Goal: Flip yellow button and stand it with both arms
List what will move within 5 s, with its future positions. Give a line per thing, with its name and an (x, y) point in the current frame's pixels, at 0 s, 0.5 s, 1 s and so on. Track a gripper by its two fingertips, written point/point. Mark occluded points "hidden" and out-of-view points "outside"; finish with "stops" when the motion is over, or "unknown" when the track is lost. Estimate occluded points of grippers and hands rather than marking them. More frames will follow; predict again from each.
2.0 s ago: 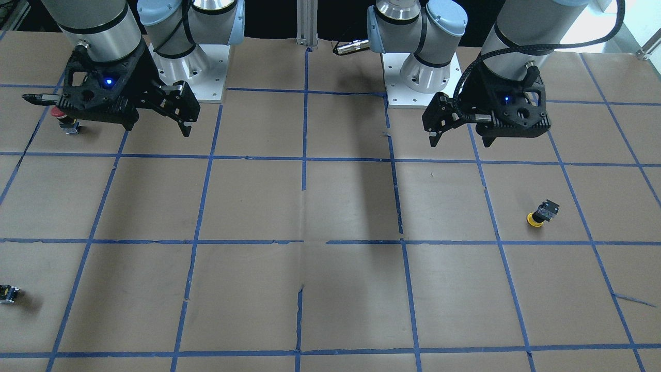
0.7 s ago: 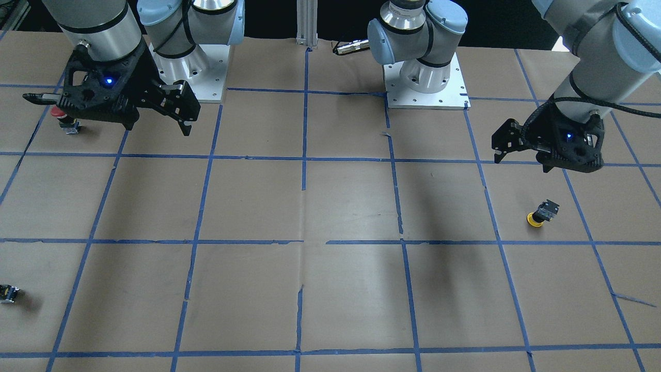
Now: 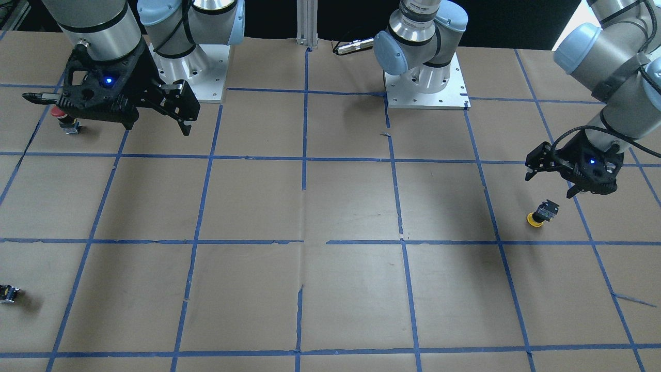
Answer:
yellow push button: (543, 214) (543, 214) (543, 214) (544, 213) (545, 213) (545, 212) (478, 187) (409, 162) (346, 132) (302, 110) (295, 106)
robot's left gripper: (564, 194)/(526, 179) (571, 214)/(536, 195) (560, 220)/(528, 201) (558, 222)/(528, 205) (552, 220)/(536, 211) (555, 217)/(540, 208) (511, 204)/(499, 193) (421, 169)/(413, 156) (340, 136)/(337, 119) (305, 119)/(304, 101) (290, 111)/(290, 91)
robot's right gripper: (186, 132)/(133, 127) (186, 133)/(133, 127) (186, 133)/(134, 127) (186, 133)/(134, 127) (186, 133)/(133, 127) (187, 133)/(135, 128) (187, 134)/(136, 128) (187, 134)/(135, 128) (185, 129)/(132, 123) (180, 94)/(128, 89) (193, 90)/(161, 87)

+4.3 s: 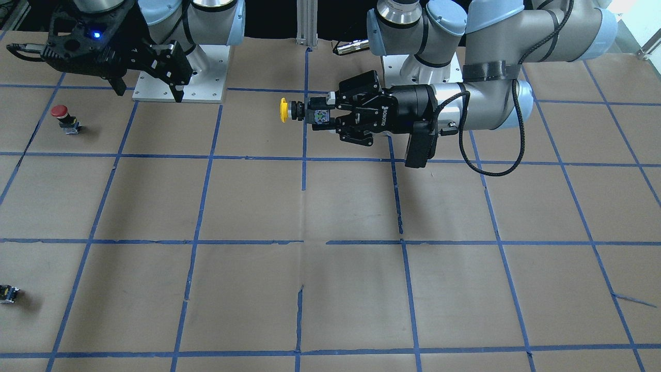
yellow push button: (305, 112) (298, 107) (291, 103) (283, 98) (281, 88) (281, 81) (280, 76) (279, 74) (278, 76) (277, 77) (234, 94)
robot's left gripper: (311, 123)/(309, 105) (293, 112)/(293, 92) (288, 110)/(288, 91) (287, 109)/(287, 91) (287, 101)/(287, 81) (286, 94)/(287, 74) (286, 88)/(286, 67) (286, 86)/(286, 65) (286, 90)/(286, 69) (295, 102)/(296, 56) (319, 114)/(314, 73)
robot's right gripper: (180, 102)/(126, 96) (185, 92)/(144, 88) (218, 75)/(199, 75) (235, 81)/(226, 72) (240, 104)/(236, 80) (266, 124)/(261, 94) (272, 109)/(266, 82) (275, 90)/(270, 71) (277, 87)/(274, 77) (272, 91)/(269, 81) (235, 109)/(227, 103)

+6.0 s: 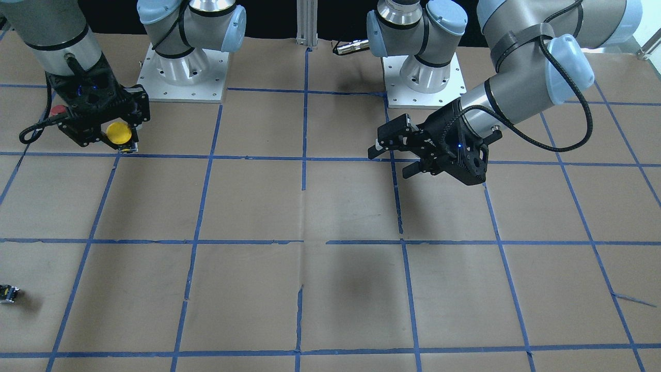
yellow push button: (122, 137) (75, 155) (52, 168) (43, 177) (35, 186) stops
robot's left gripper: (400, 173)/(368, 154) (434, 179)/(392, 170) (446, 181)/(400, 175) (455, 180)/(409, 176) (454, 178)/(408, 174) (458, 178)/(412, 174) (465, 177)/(419, 174) (463, 176)/(417, 174) (457, 174)/(412, 173) (455, 173)/(410, 171) (451, 168)/(406, 165)
robot's right gripper: (139, 138)/(120, 145) (90, 157)/(74, 169) (51, 164)/(41, 177) (34, 172)/(28, 184) (40, 180)/(36, 192) (37, 171)/(23, 198) (22, 154)/outside (45, 130)/(11, 167) (85, 132)/(39, 170) (155, 135)/(103, 166) (198, 133)/(140, 142)

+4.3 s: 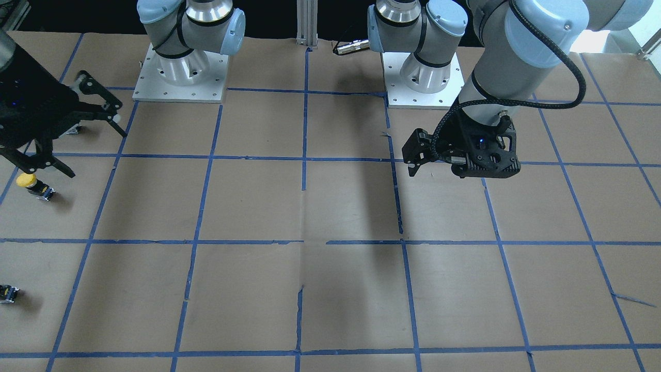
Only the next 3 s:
robot's left gripper: (457, 174)/(412, 172) (452, 169)/(407, 167) (452, 167)/(406, 163) (449, 163)/(404, 160) (449, 162)/(404, 158) (457, 140)/(410, 137) (478, 116)/(428, 114)
robot's right gripper: (129, 136)/(79, 172) (192, 132)/(135, 149) (200, 128)/(142, 128) (195, 105)/(137, 104) (197, 97)/(139, 96) stops

